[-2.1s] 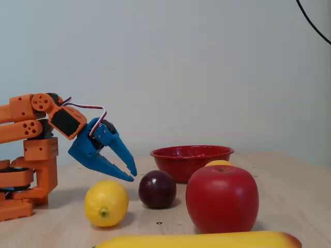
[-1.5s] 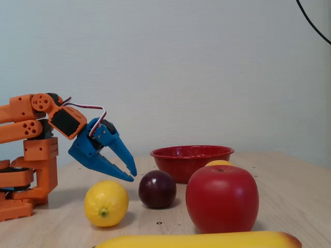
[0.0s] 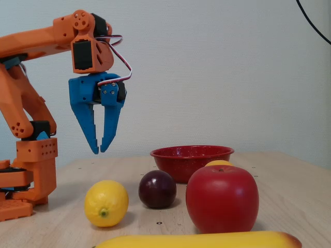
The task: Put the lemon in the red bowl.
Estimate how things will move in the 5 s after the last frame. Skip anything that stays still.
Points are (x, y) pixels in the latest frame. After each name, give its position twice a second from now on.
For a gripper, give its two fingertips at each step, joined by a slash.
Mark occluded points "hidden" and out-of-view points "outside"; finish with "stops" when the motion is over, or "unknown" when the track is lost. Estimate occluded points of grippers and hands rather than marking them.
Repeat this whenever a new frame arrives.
blue robot gripper: (97, 153)/(102, 152) (86, 156)/(123, 157) (76, 165)/(153, 150) (70, 183)/(158, 163) (72, 197)/(161, 178) (77, 207)/(167, 188) (75, 217)/(165, 198) (77, 220)/(166, 201) (79, 222)/(167, 202) (81, 223)/(168, 204) (82, 223)/(158, 211)

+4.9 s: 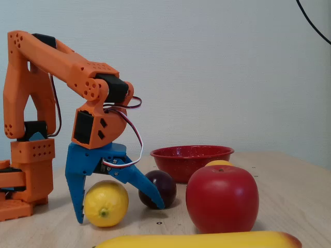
yellow lemon: (107, 204) (108, 203) (105, 204) (99, 165) (121, 139) (150, 117) (173, 104) (175, 130) (179, 142) (202, 158) (197, 161)
blue robot gripper: (81, 223)/(162, 208) (85, 221)/(141, 220) (82, 215)/(132, 216) (78, 174)/(127, 180) (105, 151)/(146, 148) (140, 132)/(172, 117) (168, 122)/(191, 97) (170, 146)/(190, 122) (173, 155)/(196, 136) (179, 146)/(199, 126) (178, 126)/(182, 122)

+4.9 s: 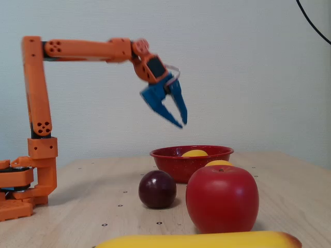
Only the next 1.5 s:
yellow lemon: (195, 161) (206, 161) (199, 162) (197, 162)
blue robot gripper: (182, 128)/(186, 124) (163, 119)/(167, 114) (140, 158)/(143, 153) (144, 172)/(146, 166)

